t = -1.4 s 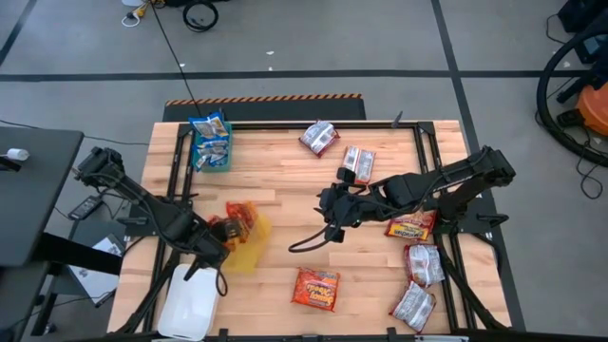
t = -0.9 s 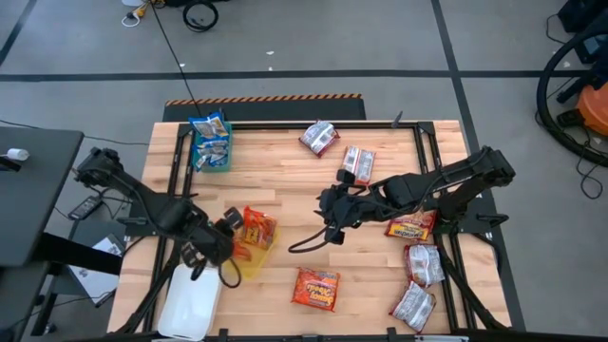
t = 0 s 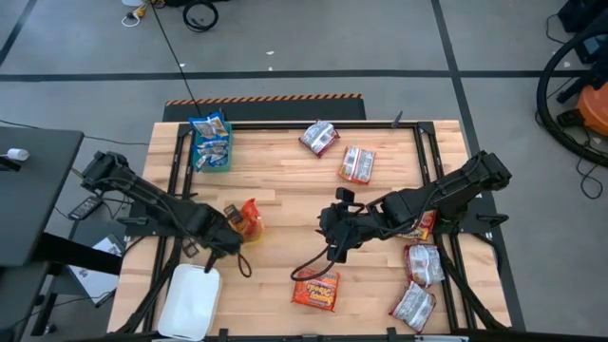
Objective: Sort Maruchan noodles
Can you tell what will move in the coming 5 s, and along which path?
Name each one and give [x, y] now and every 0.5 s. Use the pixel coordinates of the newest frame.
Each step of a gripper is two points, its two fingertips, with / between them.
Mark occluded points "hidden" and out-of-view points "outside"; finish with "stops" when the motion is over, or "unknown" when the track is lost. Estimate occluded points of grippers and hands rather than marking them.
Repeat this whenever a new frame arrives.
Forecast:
yellow plastic bin: [234, 231] [229, 228] [225, 225] [223, 224] [223, 224] [228, 227] [233, 229] stops
robot's left gripper: [221, 230]/[214, 236] [217, 230]/[209, 231] [209, 227]/[200, 228] [212, 222]/[199, 224] [208, 228]/[201, 229] [218, 229]/[214, 230] [236, 222]/[229, 225] [247, 213]/[235, 220] [265, 264]/[256, 277] [297, 281]/[286, 284] [304, 282]/[293, 281]
robot's right gripper: [317, 231]/[319, 219] [318, 232]/[320, 220] [319, 232]/[320, 219] [316, 219]/[318, 207] [316, 222]/[318, 210] [316, 226]/[319, 214] [314, 233]/[316, 221] [314, 233]/[316, 222] [317, 247]/[318, 235] [349, 279]/[349, 268] [357, 281]/[359, 270]

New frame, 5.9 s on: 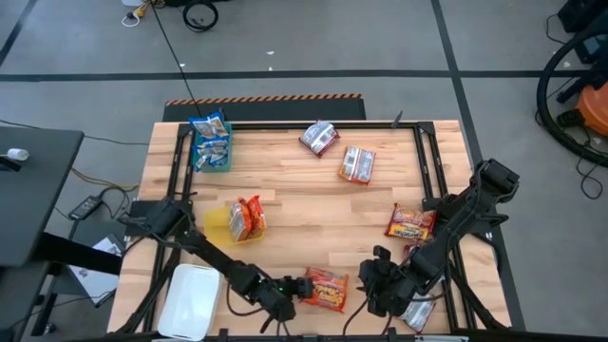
orange noodle packet: [324, 289] [301, 281] [247, 246] [220, 248] [220, 226] [218, 218] [213, 228] [214, 234] [210, 226] [203, 215] [204, 216]
robot's left gripper: [312, 287]/[307, 287] [288, 277]/[287, 277] [230, 248]/[229, 249] [203, 247]/[202, 248] [210, 221]/[209, 222] [200, 214]/[198, 215] [197, 225]/[196, 225] [199, 229]/[197, 229] [191, 223]/[189, 223] [196, 217]/[189, 218] [215, 207]/[204, 215]
robot's right gripper: [358, 288]/[359, 277] [356, 289]/[358, 278] [348, 278]/[350, 267] [344, 271]/[346, 261] [338, 260]/[341, 249] [328, 243]/[330, 232] [320, 230]/[322, 220] [320, 232]/[323, 222] [320, 239]/[324, 229] [319, 230]/[322, 221] [345, 195]/[350, 184]

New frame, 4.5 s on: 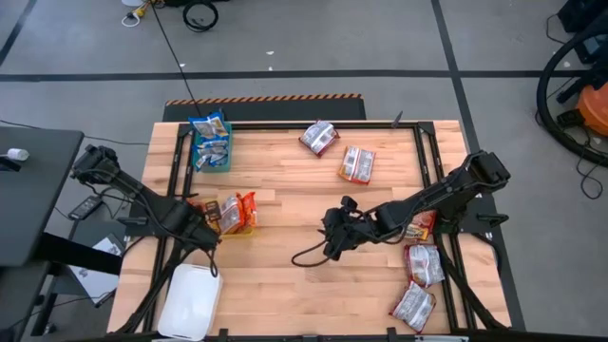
orange noodle packet: [357, 164] [357, 164] [356, 164] [349, 161] [335, 171] [320, 190] [324, 210] [328, 215] [327, 216] [326, 216] [310, 216]
robot's left gripper: [196, 217]/[189, 218] [215, 207]/[204, 215] [218, 203]/[213, 216] [226, 201]/[222, 213] [243, 196]/[241, 209] [264, 188]/[258, 208] [310, 206]/[306, 224] [325, 206]/[321, 223] [323, 212]/[320, 221] [323, 210]/[320, 223] [301, 212]/[300, 215]
robot's right gripper: [319, 230]/[322, 221] [345, 195]/[350, 184] [358, 184]/[362, 172] [363, 181]/[366, 171] [345, 175]/[345, 174] [329, 203]/[329, 202] [335, 221]/[335, 220] [334, 229]/[335, 228] [333, 228]/[334, 227] [330, 227]/[331, 225] [330, 215]/[334, 206]

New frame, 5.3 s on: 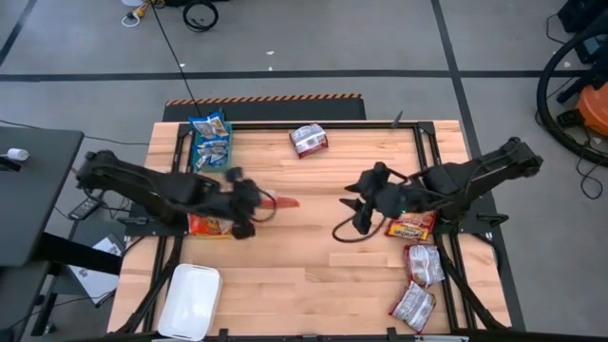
orange noodle packet: [232, 214] [232, 214] [232, 214] [241, 205] [237, 206] [233, 208] stops
orange noodle packet: [204, 217] [204, 217] [204, 217] [209, 210] [204, 212] [197, 211] [195, 206] stops
orange noodle packet: [276, 202] [235, 199] [216, 210] [220, 203] [217, 205] [213, 207] stops
robot's left gripper: [261, 201]/[261, 203] [217, 197]/[219, 198] [204, 210]/[206, 211] [215, 210]/[218, 209] [206, 211]/[208, 211] [208, 212]/[211, 212] [203, 189]/[214, 191] [239, 187]/[247, 198] [237, 219]/[240, 234] [239, 201]/[245, 215] [244, 184]/[250, 198]
robot's right gripper: [340, 201]/[345, 190] [337, 216]/[342, 204] [356, 253]/[357, 240] [380, 275]/[380, 261] [384, 268]/[383, 255] [382, 268]/[382, 254] [367, 249]/[367, 236] [312, 187]/[314, 176] [320, 155]/[319, 145] [320, 151]/[318, 144] [315, 150]/[315, 149]

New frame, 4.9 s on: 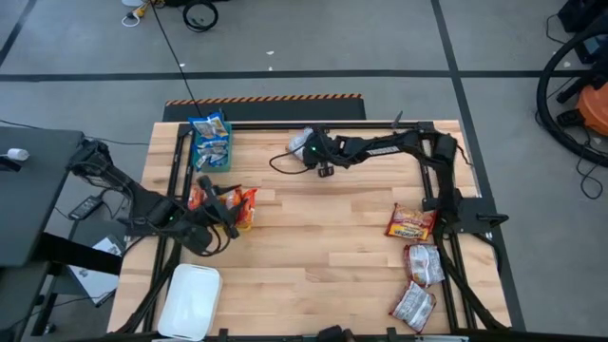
dark red and white noodle packet: [305, 145] [307, 175] [310, 194] [309, 194] [274, 227] [240, 260] [211, 290] [204, 304] [197, 318] [195, 328] [202, 330]
robot's left gripper: [242, 185]/[249, 198] [277, 189]/[281, 208] [299, 193]/[305, 211] [307, 188]/[311, 205] [305, 195]/[306, 201] [271, 222]/[270, 229] [196, 301]/[193, 309] [180, 319]/[178, 327] [183, 320]/[182, 326] [185, 334]/[184, 340] [195, 325]/[194, 332]
robot's right gripper: [315, 148]/[315, 147] [316, 171]/[316, 171] [318, 190]/[319, 190] [314, 191]/[314, 191] [314, 188]/[316, 183] [336, 174]/[341, 162] [320, 221]/[324, 210] [288, 265]/[291, 252] [285, 288]/[287, 274] [288, 295]/[290, 280] [292, 302]/[293, 287]

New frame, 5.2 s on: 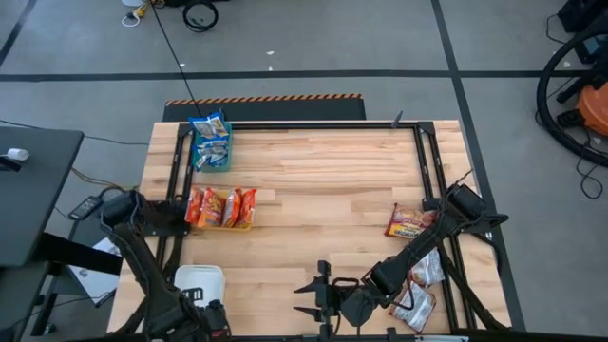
dark red and white noodle packet: [206, 331] [199, 330] [195, 328] stops
dark red and white noodle packet: [413, 306] [413, 306] [413, 306] [413, 306] [414, 304] [416, 301] [384, 288] [359, 286] [341, 285] [337, 276] [332, 267]
robot's left gripper: [195, 329]/[195, 338] [183, 334]/outside [224, 308]/[223, 319] [258, 292]/[257, 304] [280, 282]/[281, 293] [287, 288]/[288, 299] [291, 290]/[292, 302] [324, 289]/[322, 302] [341, 272]/[333, 290] [341, 275]/[336, 288] [332, 270]/[329, 278]
robot's right gripper: [293, 307]/[294, 292] [298, 314]/[298, 299] [329, 290]/[331, 276] [401, 328]/[406, 314] [410, 337]/[402, 322] [414, 320]/[404, 312] [381, 304]/[381, 303] [343, 302]/[343, 302] [335, 289]/[334, 289] [330, 280]/[329, 280] [345, 280]/[341, 270]

